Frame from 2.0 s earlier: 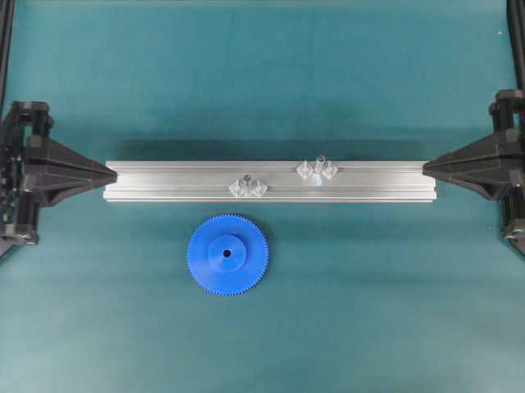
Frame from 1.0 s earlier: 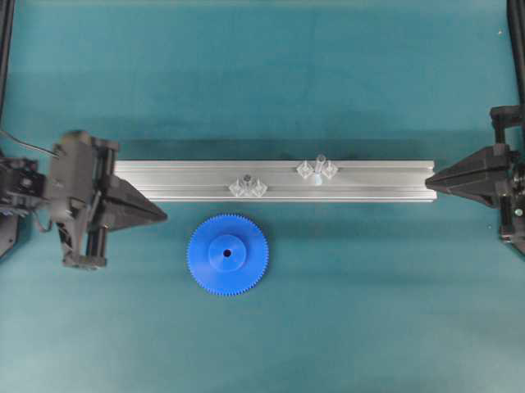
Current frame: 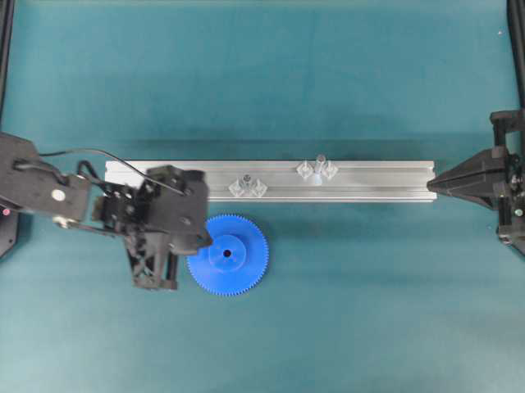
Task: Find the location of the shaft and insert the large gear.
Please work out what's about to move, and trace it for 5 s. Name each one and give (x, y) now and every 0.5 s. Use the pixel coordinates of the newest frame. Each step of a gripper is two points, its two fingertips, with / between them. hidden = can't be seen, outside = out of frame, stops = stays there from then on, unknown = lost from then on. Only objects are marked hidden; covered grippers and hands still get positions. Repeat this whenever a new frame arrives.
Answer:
left gripper: (212, 239)/(212, 243) (224, 245)/(223, 249) (231, 246)/(230, 251) (232, 242)/(230, 255) (234, 228)/(229, 270) (234, 222)/(228, 280) (233, 224)/(226, 281) (232, 224)/(225, 282) (231, 226)/(225, 281) (230, 234)/(225, 273) (230, 235)/(225, 272)

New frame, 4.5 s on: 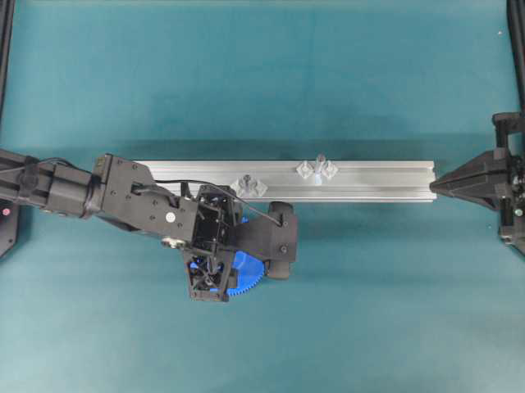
large blue gear: (227, 255) (227, 255) (231, 255) (239, 254) (255, 251) (265, 240) (274, 216) (288, 195) (307, 181) (323, 167) (330, 160)
left gripper: (230, 235)/(225, 272) (230, 235)/(225, 272) (234, 235)/(229, 272) (242, 234)/(237, 272) (258, 230)/(251, 269) (268, 217)/(262, 257) (276, 193)/(271, 233) (290, 172)/(285, 212) (311, 157)/(305, 197) (327, 142)/(321, 183) (334, 135)/(329, 175)

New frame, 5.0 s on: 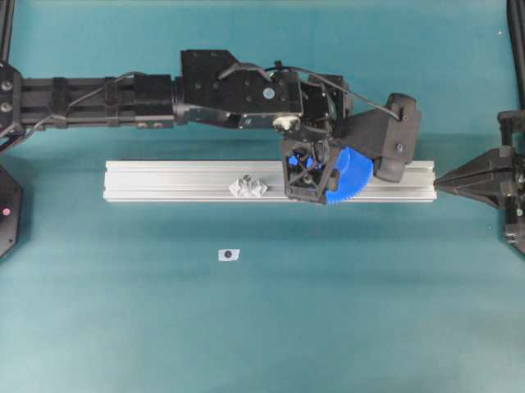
large blue gear: (331, 160) (327, 155) (324, 149) (322, 145) (322, 160) (322, 155) (322, 154) (322, 154) (322, 154) (320, 162) (319, 166)
left gripper: (335, 135)/(329, 175) (331, 129)/(326, 169) (328, 123)/(323, 163) (325, 119)/(321, 159) (326, 135)/(321, 175) (326, 129)/(321, 169) (326, 129)/(321, 169) (326, 129)/(321, 169) (326, 127)/(321, 170) (328, 120)/(322, 172) (329, 118)/(322, 174)

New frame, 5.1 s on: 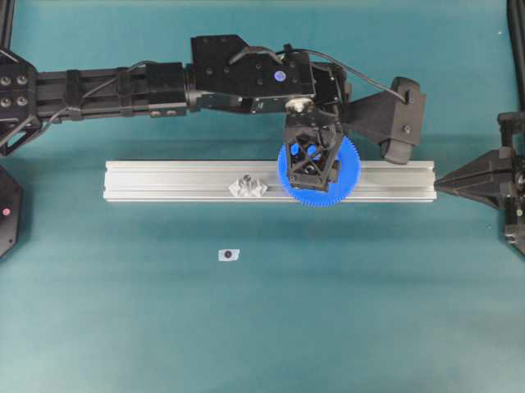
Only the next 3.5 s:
left gripper: (329, 118)/(322, 174) (330, 119)/(324, 176) (328, 115)/(323, 171) (320, 110)/(322, 168) (312, 109)/(318, 168) (301, 115)/(307, 173) (289, 126)/(294, 177) (282, 133)/(286, 183)

